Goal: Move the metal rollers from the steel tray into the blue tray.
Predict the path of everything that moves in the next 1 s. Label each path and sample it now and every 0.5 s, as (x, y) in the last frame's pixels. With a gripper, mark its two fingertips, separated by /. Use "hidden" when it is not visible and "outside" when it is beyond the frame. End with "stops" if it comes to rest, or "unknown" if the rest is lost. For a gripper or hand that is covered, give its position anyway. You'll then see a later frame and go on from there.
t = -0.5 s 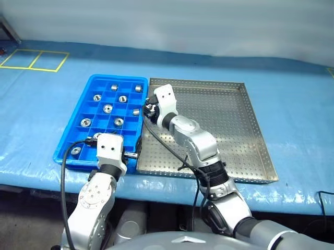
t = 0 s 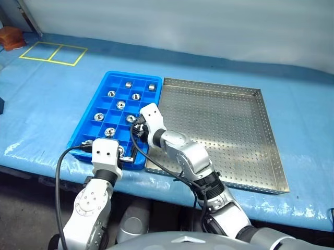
metal roller: (138, 130) (141, 139) hidden
left gripper: (109, 137)/(137, 143) (115, 128)/(143, 134) (134, 113)/(157, 123)
right gripper: (133, 131)/(142, 127) (139, 124)/(159, 114) (180, 125)/(202, 118)

